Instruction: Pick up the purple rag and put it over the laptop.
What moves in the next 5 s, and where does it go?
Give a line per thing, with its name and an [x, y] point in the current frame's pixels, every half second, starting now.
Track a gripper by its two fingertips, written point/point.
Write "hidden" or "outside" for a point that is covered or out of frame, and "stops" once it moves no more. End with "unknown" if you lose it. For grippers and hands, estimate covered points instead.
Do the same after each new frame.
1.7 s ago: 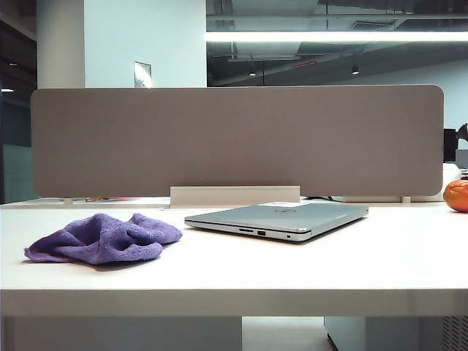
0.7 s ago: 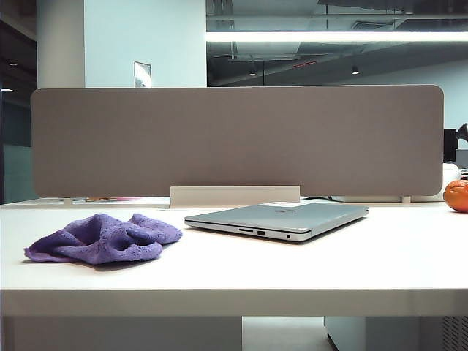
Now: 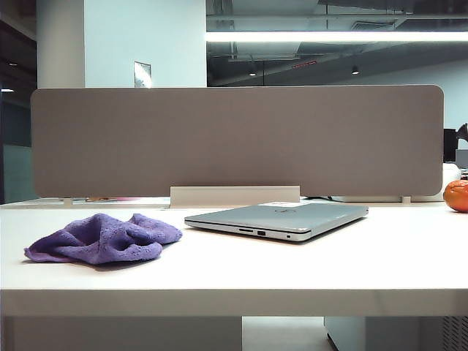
robot's left gripper: outside outside outside outside outside outside [10, 114]/[11, 113] [63, 143]/[64, 142] [102, 189]/[121, 181] [90, 220]/[128, 206] [81, 228]/[121, 216]

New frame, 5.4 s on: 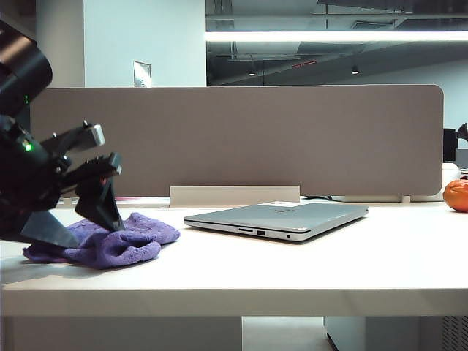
purple rag: [102, 241] [108, 238] [131, 213] [167, 159] [207, 132] [241, 140] [266, 160] [272, 184] [270, 197] stops
robot's left gripper: [77, 246]/[121, 234] [99, 244]/[105, 243] [134, 194]/[135, 194] [162, 128]/[164, 127] [202, 93]/[204, 92] [235, 114]/[237, 113] [263, 132]/[264, 131] [257, 169]/[281, 159] [261, 170]/[292, 151] [250, 106]/[250, 106] [197, 77]/[198, 76]

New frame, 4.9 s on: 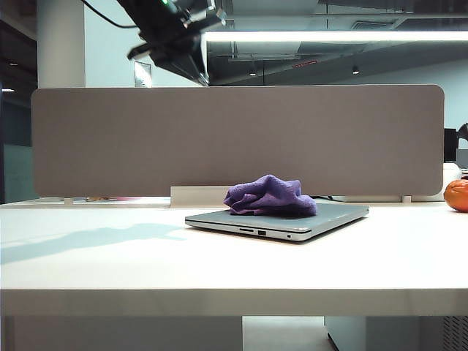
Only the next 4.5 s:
robot's left gripper: [208, 86]/[209, 85] [162, 50]/[163, 50] [105, 48]/[107, 47] [60, 61]/[62, 60] [51, 67]/[53, 67] [4, 69]/[6, 69] outside outside outside outside

